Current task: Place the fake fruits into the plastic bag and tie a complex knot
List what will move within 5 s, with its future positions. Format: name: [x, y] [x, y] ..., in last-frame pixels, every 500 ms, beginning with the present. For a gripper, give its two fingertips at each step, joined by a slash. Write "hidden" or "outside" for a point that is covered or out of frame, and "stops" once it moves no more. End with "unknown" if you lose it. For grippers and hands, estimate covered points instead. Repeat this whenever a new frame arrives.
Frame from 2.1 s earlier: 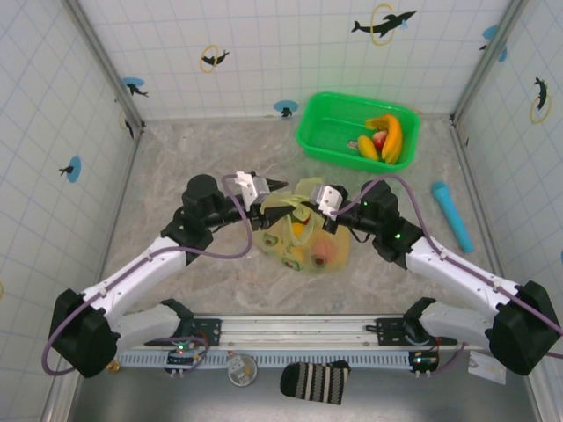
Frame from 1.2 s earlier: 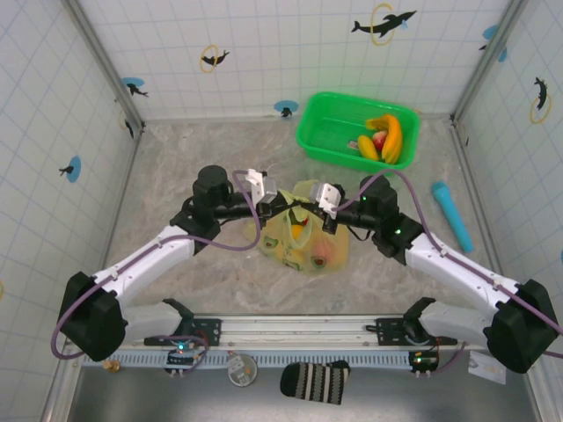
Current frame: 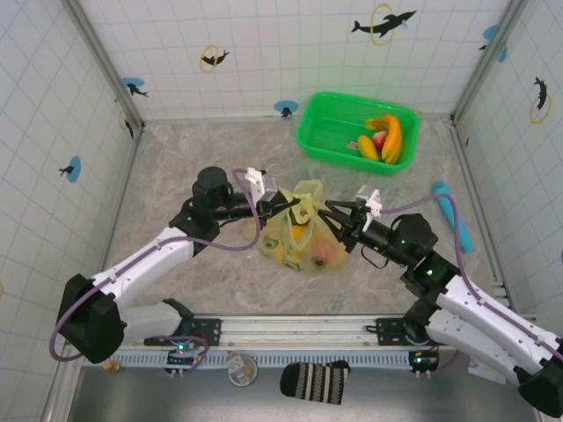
robot's right gripper: [319, 211]/[325, 204] [310, 218]/[317, 213] [305, 213]/[308, 210] [306, 209]/[306, 209] [293, 213]/[293, 213] [301, 205]/[301, 205] [305, 209]/[305, 209] [301, 213]/[301, 213] [298, 214]/[298, 214] [306, 213]/[315, 200] [298, 216]/[300, 201]

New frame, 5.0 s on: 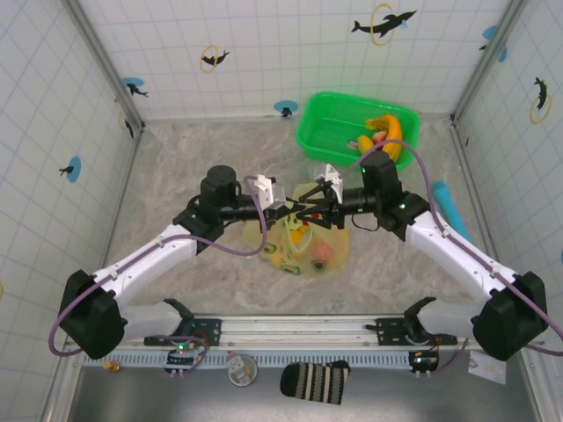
yellow plastic bag of fake fruit: [298, 237] [299, 239] [303, 241] [304, 239] [299, 236] [293, 232] stops
robot's left gripper: [304, 207]/[304, 207] [304, 207]/[304, 208] [302, 201]/[303, 201] [300, 197]/[300, 197] [291, 180]/[291, 180] [295, 190]/[295, 190] [292, 192]/[292, 193] [292, 192]/[292, 192] [291, 199]/[291, 200] [291, 203]/[291, 203] [295, 205]/[296, 205]
robot's right gripper: [297, 216]/[300, 201] [294, 222]/[295, 214] [295, 210]/[295, 209] [297, 199]/[297, 199] [285, 182]/[286, 181] [291, 196]/[292, 190] [293, 196]/[293, 196] [295, 195]/[296, 192] [310, 201]/[314, 184] [297, 217]/[297, 199] [290, 215]/[290, 199]

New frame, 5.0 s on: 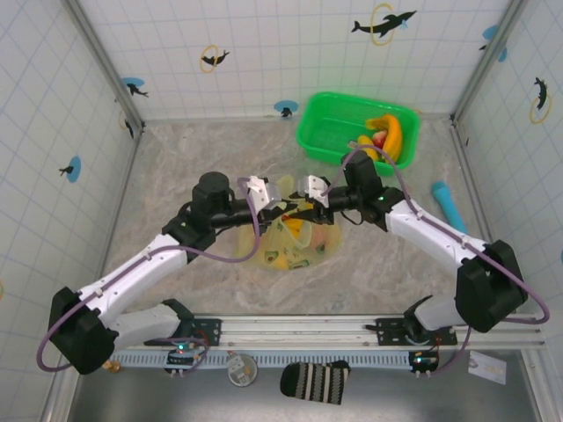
robot's left gripper: [295, 205]/[296, 205] [295, 203]/[295, 204] [289, 207]/[289, 208] [284, 203]/[284, 203] [284, 200]/[284, 200] [287, 205]/[287, 205] [287, 205]/[287, 205] [288, 206]/[288, 206] [287, 206]/[287, 207] [277, 192]/[286, 218] [266, 153]/[275, 160]
robot's right gripper: [290, 216]/[290, 199] [283, 200]/[283, 200] [282, 193]/[282, 193] [284, 183]/[284, 183] [296, 197]/[303, 185] [289, 204]/[290, 182] [295, 212]/[295, 188] [282, 216]/[280, 196] [281, 206]/[281, 206] [285, 185]/[285, 185] [287, 184]/[287, 184]

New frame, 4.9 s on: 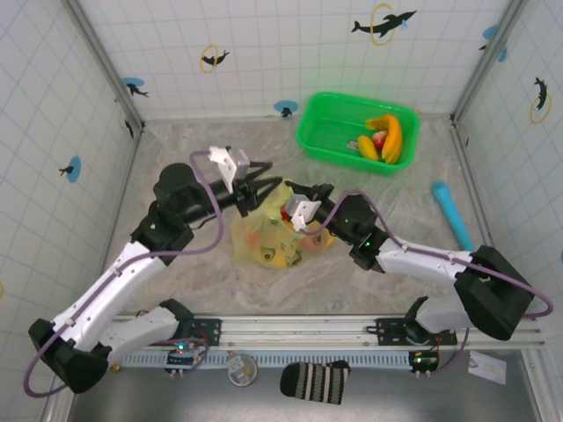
robot's left gripper: [272, 166]/[281, 180] [270, 173]/[274, 171] [275, 181]/[277, 177] [274, 190]/[277, 186] [277, 186]/[278, 185] [278, 181]/[278, 181] [278, 183]/[278, 183] [275, 180]/[275, 179] [272, 178]/[272, 178] stops
robot's right gripper: [286, 183]/[286, 183] [283, 189]/[283, 189] [276, 195]/[276, 195] [276, 195]/[276, 195] [276, 191]/[276, 191] [272, 199]/[277, 186] [279, 204]/[286, 185] [289, 216]/[296, 203] [272, 234]/[277, 229] [260, 217]/[264, 216] [258, 211]/[260, 211]

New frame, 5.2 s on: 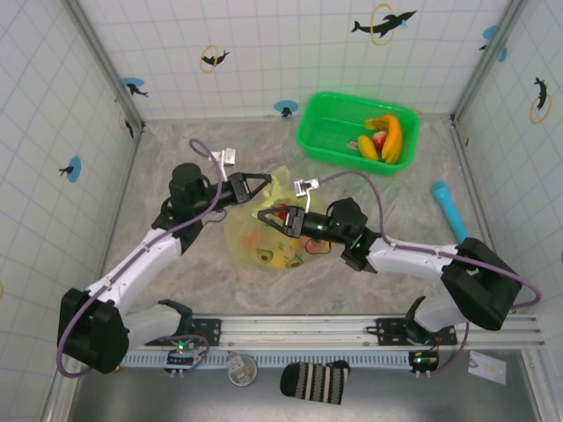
yellow plastic bag of fake fruit: [274, 227] [278, 227] [284, 233] [285, 234] [286, 234] [286, 232] [289, 210] [291, 215] [290, 221] stops
robot's left gripper: [270, 178]/[270, 178] [266, 176]/[267, 176] [251, 182]/[251, 182] [235, 200]/[235, 200] [232, 209]/[232, 208] [231, 208]/[231, 208] [216, 170]/[216, 170] [228, 192]/[228, 192] [227, 189]/[233, 186] [206, 184]/[230, 176] [202, 191]/[232, 195]
robot's right gripper: [259, 213]/[260, 213] [272, 217]/[272, 217] [313, 240]/[313, 240] [332, 255]/[332, 255] [343, 255]/[343, 255] [344, 256]/[344, 256] [347, 209]/[347, 209] [350, 223]/[350, 223] [352, 219]/[359, 223] [350, 215]/[372, 217] [362, 200]/[396, 196]

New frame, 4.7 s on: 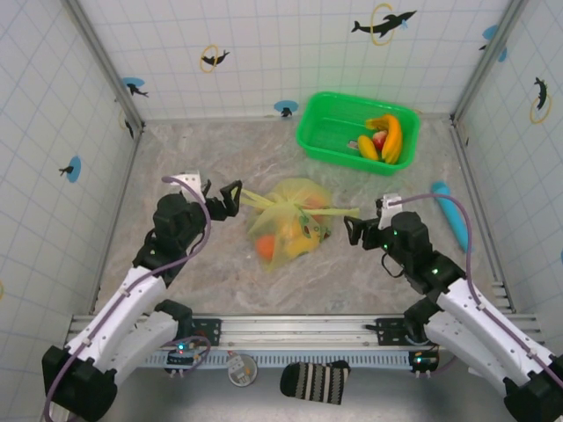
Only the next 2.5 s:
robot's left gripper: [210, 182]/[238, 183] [182, 202]/[212, 201] [166, 223]/[195, 217] stops
robot's right gripper: [346, 218]/[376, 213] [386, 204]/[419, 206] [396, 216]/[426, 222] [389, 215]/[420, 218] stops

